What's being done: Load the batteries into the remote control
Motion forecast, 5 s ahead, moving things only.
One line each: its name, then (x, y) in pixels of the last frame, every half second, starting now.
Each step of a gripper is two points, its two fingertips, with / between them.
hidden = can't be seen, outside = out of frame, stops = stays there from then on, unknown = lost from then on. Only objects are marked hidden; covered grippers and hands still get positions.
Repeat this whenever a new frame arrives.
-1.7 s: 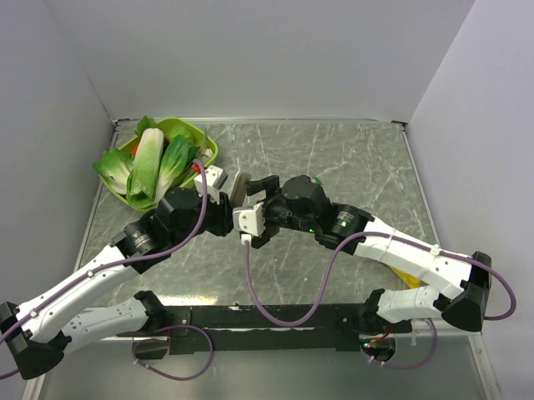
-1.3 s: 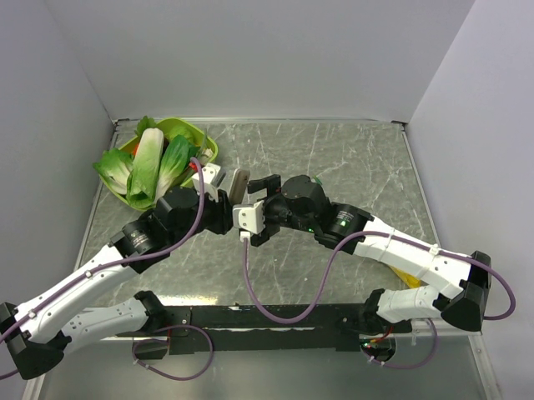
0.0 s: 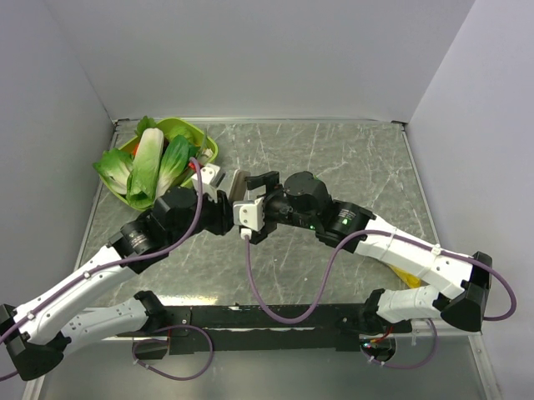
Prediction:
grey-beige remote control: (237, 189) (235, 192) (234, 193) (234, 193) (236, 193) (236, 193) (236, 192) (234, 191) (233, 190) (229, 189) (225, 188)
robot's right gripper: (247, 213)/(246, 180) (248, 220)/(242, 186) (244, 244)/(232, 212) (247, 226)/(249, 190) (238, 211)/(247, 175) (239, 211)/(245, 177) (237, 213)/(242, 179) (235, 211)/(240, 177) (233, 210)/(237, 176) (232, 209)/(236, 177) (228, 207)/(228, 178)

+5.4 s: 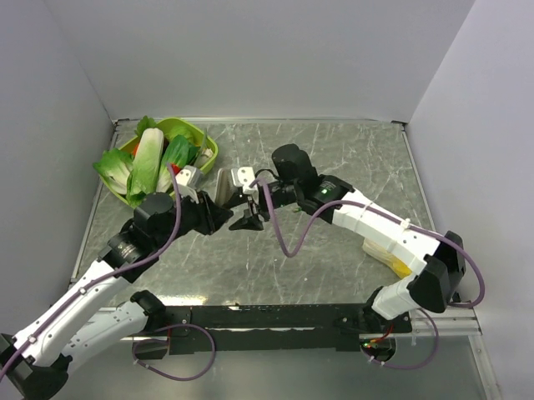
grey-beige remote control: (224, 188) (231, 197) (244, 221) (251, 236) (250, 238) (250, 238) (250, 238) (250, 238) (250, 238) hidden hidden
green tray of vegetables: (160, 164) (160, 164) (160, 164) (160, 164) (160, 164) (160, 164) (153, 142) stops
robot's left gripper: (227, 209)/(232, 211) (228, 212)/(233, 213) (244, 239)/(248, 239) (239, 239)/(260, 235) (170, 196)/(195, 184) (160, 214)/(183, 198) (149, 188)/(170, 173) (178, 192)/(202, 181) (174, 215)/(198, 204) (174, 220)/(200, 210) (195, 223)/(217, 218)
robot's right gripper: (229, 228)/(226, 208) (239, 231)/(240, 207) (271, 199)/(293, 189) (329, 199)/(356, 203) (354, 207)/(381, 216) (355, 201)/(381, 212) (349, 197)/(376, 205) (298, 203)/(323, 204) (244, 231)/(270, 233) (248, 242)/(262, 241) (269, 255)/(280, 246)

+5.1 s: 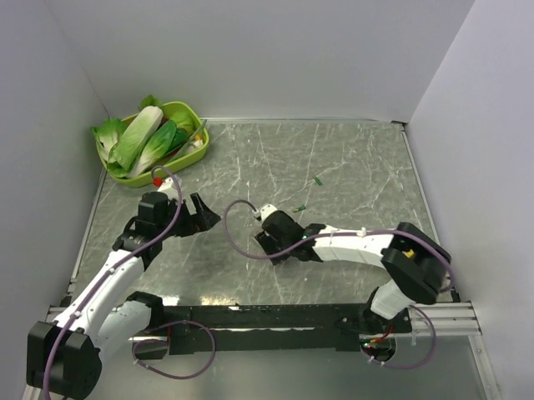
grey-beige remote control: hidden (251, 238) (255, 247) stops
robot's left gripper: (197, 223)/(218, 217) (213, 225)/(233, 215) (204, 232)/(225, 221) (208, 226)/(230, 216) (224, 227)/(245, 220) (232, 233)/(249, 230) (229, 235)/(246, 233) (233, 236)/(249, 236) (234, 237)/(251, 238) (235, 238)/(253, 240) (239, 238)/(246, 239)
robot's right gripper: (269, 255)/(281, 246) (256, 250)/(265, 237) (255, 256)/(264, 242) (260, 261)/(270, 246) (260, 259)/(268, 247) stops

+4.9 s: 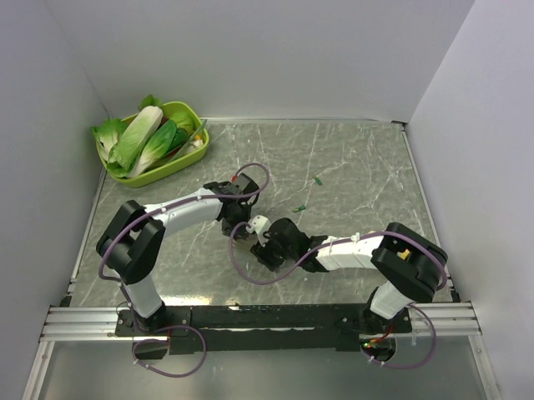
grey-beige remote control: (255, 250) (255, 249) (254, 248) (253, 246) (253, 249) (252, 251) (252, 252) (251, 254) hidden hidden (248, 260)
robot's left gripper: (238, 239)/(246, 239) (242, 236)/(247, 236) (244, 232)/(247, 232) (245, 225)/(250, 225) (225, 199)/(245, 194) (202, 215)/(225, 208) (191, 225)/(213, 218) (191, 229)/(213, 221) (196, 236)/(216, 226) (203, 240)/(220, 229) (193, 235)/(213, 224)
robot's right gripper: (259, 261)/(266, 248) (258, 261)/(267, 249) (259, 261)/(268, 249) (257, 259)/(267, 247) (258, 263)/(266, 251) (250, 250)/(266, 231) (258, 253)/(273, 236) (255, 265)/(268, 247) (255, 264)/(263, 254) (250, 268)/(261, 260) (252, 259)/(268, 239)

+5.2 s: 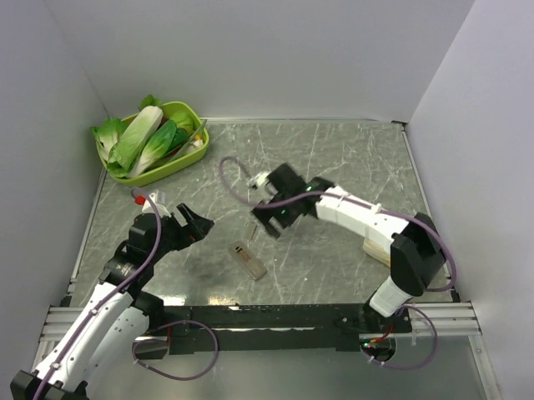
robot's left gripper: (191, 231)/(211, 222) (191, 234)/(213, 226) (192, 236)/(215, 229) (194, 237)/(217, 230) (195, 238)/(217, 231) (196, 237)/(218, 230) (203, 237)/(218, 231) (217, 242)/(227, 237) (224, 248)/(230, 245) stops
robot's right gripper: (269, 234)/(285, 216) (292, 212)/(299, 199) (294, 214)/(298, 205) (295, 215)/(299, 207) (299, 216)/(304, 207) (304, 214)/(304, 214) (270, 229)/(270, 229) (253, 256)/(253, 256) (249, 258)/(249, 258) (252, 263)/(252, 263) (251, 264)/(251, 264)

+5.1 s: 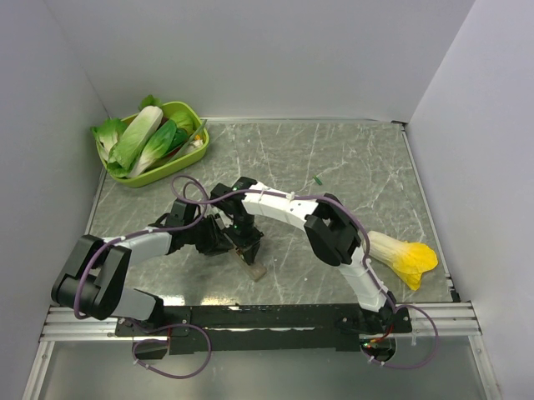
robot's left gripper: (227, 249)/(232, 246) (227, 250)/(232, 247) (225, 253)/(231, 250) (223, 255)/(230, 251) (223, 250)/(231, 246) (221, 250)/(230, 245) (220, 249)/(229, 244) (221, 257)/(243, 248) (236, 275)/(264, 267) (236, 276)/(257, 271) (244, 271)/(260, 273)
robot's right gripper: (251, 263)/(251, 263) (248, 262)/(248, 262) (245, 267)/(248, 265) (244, 269)/(246, 268) (246, 269)/(248, 268) (243, 269)/(250, 266) (240, 267)/(248, 263) (263, 242)/(278, 235) (274, 241)/(290, 233) (279, 235)/(295, 227) (282, 231)/(299, 223)

